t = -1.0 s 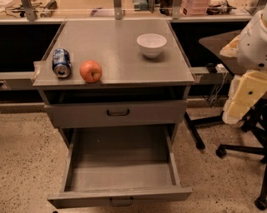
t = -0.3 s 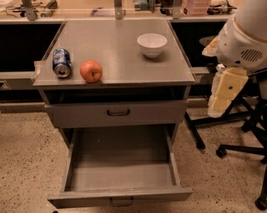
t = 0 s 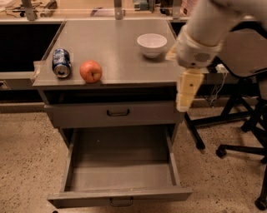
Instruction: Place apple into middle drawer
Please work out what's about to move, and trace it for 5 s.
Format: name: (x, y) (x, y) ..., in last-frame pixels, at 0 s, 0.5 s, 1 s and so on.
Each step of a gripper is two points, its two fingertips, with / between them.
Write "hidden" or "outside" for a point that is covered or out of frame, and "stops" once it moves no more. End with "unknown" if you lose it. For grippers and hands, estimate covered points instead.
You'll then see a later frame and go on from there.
red apple: (91, 72) (90, 72) (90, 72) (90, 72) (91, 72) (90, 71) (90, 71) (89, 69) (91, 65) (94, 69) (92, 81)
robot gripper with yellow fingers: (166, 58)/(182, 110) (153, 58)/(171, 108) (137, 52)/(157, 99) (120, 44)/(141, 88) (104, 37)/(126, 76) (92, 48)/(109, 81) (79, 59)/(93, 85) (79, 61)/(90, 83) (81, 55)/(92, 80) (83, 58)/(92, 85) (82, 71)/(89, 97)

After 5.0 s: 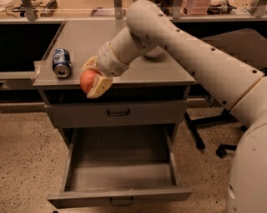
red apple: (92, 81) (94, 100) (98, 127) (97, 129) (103, 144) (106, 156) (104, 159) (103, 161) (103, 163) (103, 163) (101, 165)
robot gripper with yellow fingers: (82, 71)/(89, 97) (84, 90)/(88, 115) (89, 119)/(93, 141) (89, 121)/(92, 142) (97, 136)/(97, 156) (101, 148)/(100, 166) (99, 152)/(99, 170) (99, 154)/(99, 171) (98, 156)/(98, 173) (98, 156)/(98, 173) (101, 151)/(99, 177)

